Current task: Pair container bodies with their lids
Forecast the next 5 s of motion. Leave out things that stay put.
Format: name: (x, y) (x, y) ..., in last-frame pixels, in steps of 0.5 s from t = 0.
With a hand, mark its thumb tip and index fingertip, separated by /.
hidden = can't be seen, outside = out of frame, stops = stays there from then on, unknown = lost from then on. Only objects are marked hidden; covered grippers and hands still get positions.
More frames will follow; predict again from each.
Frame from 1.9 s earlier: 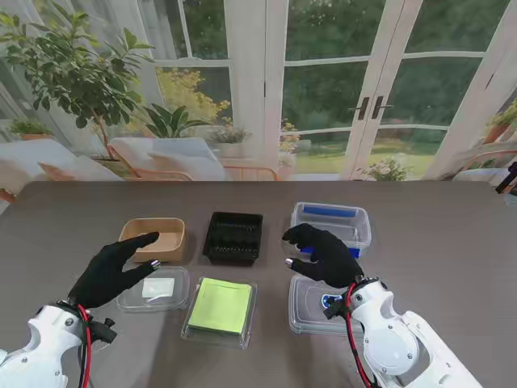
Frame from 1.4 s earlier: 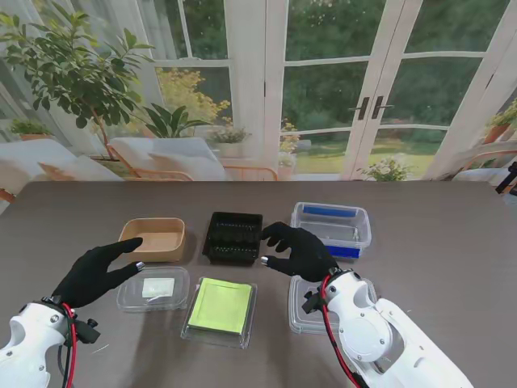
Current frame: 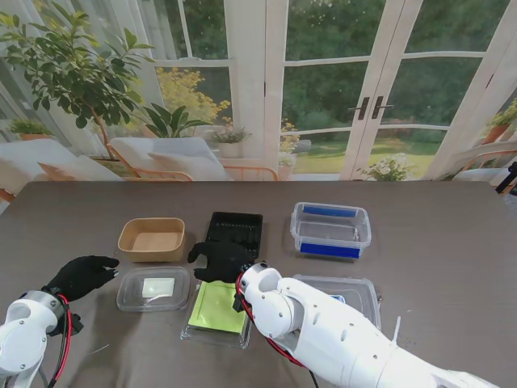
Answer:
left hand: (116, 273)/(118, 263) (115, 279)/(116, 271) (113, 285)/(114, 279) (113, 290)/(113, 286) (114, 293)/(113, 290) (114, 295)/(113, 292) (117, 294)/(116, 292) (118, 296)/(117, 295) (115, 299)/(114, 299) (111, 299)/(109, 299) (111, 294)/(108, 293)
right hand: (195, 273)/(190, 259) (195, 278)/(191, 267) (194, 282)/(192, 275) (192, 284)/(190, 281) (189, 283)/(188, 282) (187, 283)/(186, 283) (185, 284)/(183, 284) (182, 286)/(180, 287) (179, 287)/(177, 289) (177, 285)/(174, 287) (176, 278)/(173, 280)

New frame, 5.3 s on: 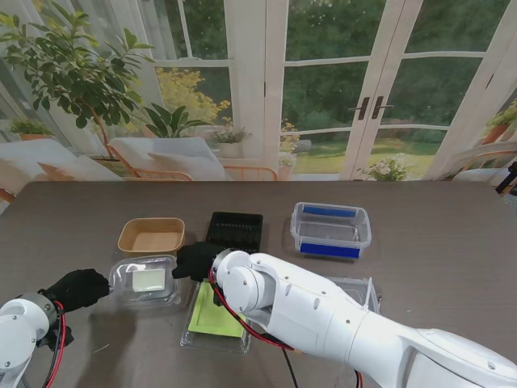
clear lid with white label: (145, 281) (148, 268) (152, 254) (152, 246) (151, 239) (152, 236) stops
left hand: (111, 289)/(108, 289) (115, 276)/(111, 275) (121, 259)/(117, 259) (120, 252)/(117, 252) (119, 244)/(116, 244) (121, 240)/(117, 240) (123, 237)/(120, 239) (125, 235)/(123, 237) (125, 236)/(123, 238) stops
right hand: (176, 273)/(174, 275) (178, 259)/(175, 260) (179, 243)/(176, 245) (177, 233)/(174, 235) (175, 224)/(172, 226) (176, 222)/(173, 224) stops

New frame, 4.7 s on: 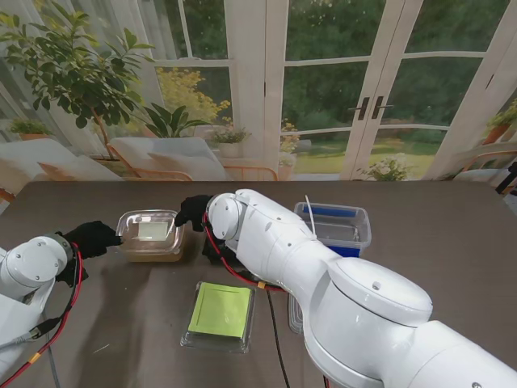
left hand: (122, 239)/(121, 242) (124, 238)/(121, 241) (122, 235)/(119, 237) (123, 227)/(120, 227) (127, 227)/(124, 222) (129, 229)/(128, 221) (130, 231)/(131, 223) (130, 232)/(132, 226) (126, 236)/(129, 230) stops
right hand: (179, 222)/(177, 224) (179, 221)/(177, 223) (178, 214)/(175, 215) (175, 205)/(174, 203) (180, 214)/(182, 207) (183, 224)/(183, 215) (181, 232)/(174, 223) (177, 239)/(164, 232) (174, 246)/(164, 242) (176, 250)/(167, 247) (178, 252)/(170, 250)

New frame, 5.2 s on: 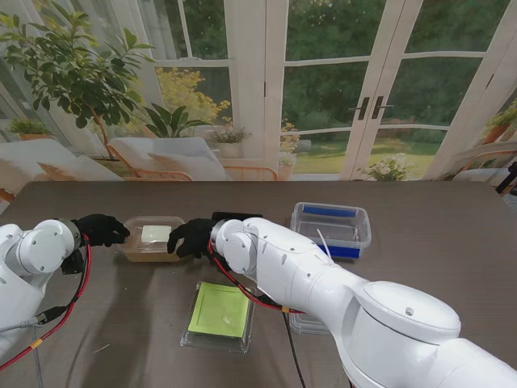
left hand: (126, 240)/(129, 234) (125, 243)/(128, 236) (126, 244)/(129, 237) (128, 244)/(131, 237) (128, 245)/(131, 237) (128, 247)/(132, 238) (128, 247)/(132, 239) (127, 247)/(131, 239) (126, 247)/(131, 240) (124, 251)/(128, 242) (121, 251)/(126, 243)
right hand: (179, 253)/(170, 251) (178, 255)/(169, 254) (175, 254)/(167, 250) (174, 252)/(168, 246) (176, 254)/(170, 249) (177, 254)/(171, 249) (176, 251)/(170, 244) (181, 243)/(176, 232) stops

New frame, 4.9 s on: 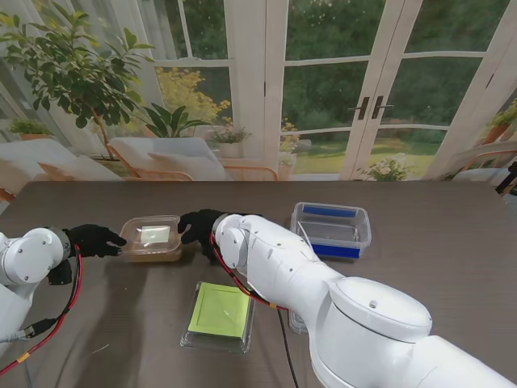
left hand: (121, 251)/(126, 242) (120, 252)/(124, 244) (119, 246)/(122, 237) (128, 232)/(132, 223) (158, 230)/(162, 221) (169, 233)/(174, 225) (174, 233)/(179, 225) (178, 231)/(182, 224) (171, 234)/(175, 226) (179, 232)/(184, 223) (187, 234)/(191, 223)
right hand: (183, 241)/(179, 231) (180, 246)/(177, 237) (179, 243)/(175, 234) (180, 234)/(176, 224) (194, 225)/(190, 215) (209, 228)/(207, 218) (216, 228)/(213, 219) (221, 229)/(217, 220) (222, 227)/(219, 218) (232, 224)/(230, 214) (246, 224)/(246, 215)

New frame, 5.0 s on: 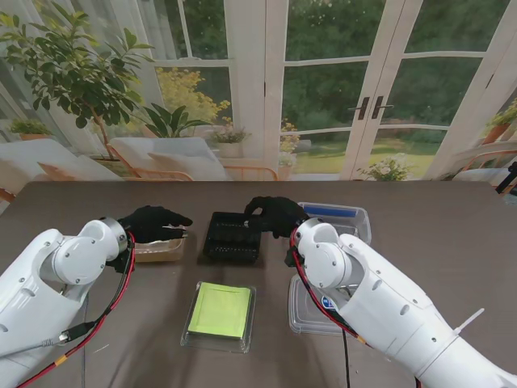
left hand: (187, 234)/(191, 223) (195, 238)/(199, 227) (205, 247)/(209, 233) (215, 258)/(219, 240) (224, 261)/(229, 242) (225, 262)/(232, 245) (226, 264)/(233, 248) (227, 263)/(233, 251) (228, 263)/(233, 253) (228, 266)/(235, 257) (224, 272)/(232, 261)
right hand: (246, 224)/(246, 215) (254, 233)/(256, 221) (256, 243)/(258, 223) (257, 246)/(259, 227) (263, 246)/(263, 230) (267, 245)/(268, 230) (269, 244)/(270, 230) stops

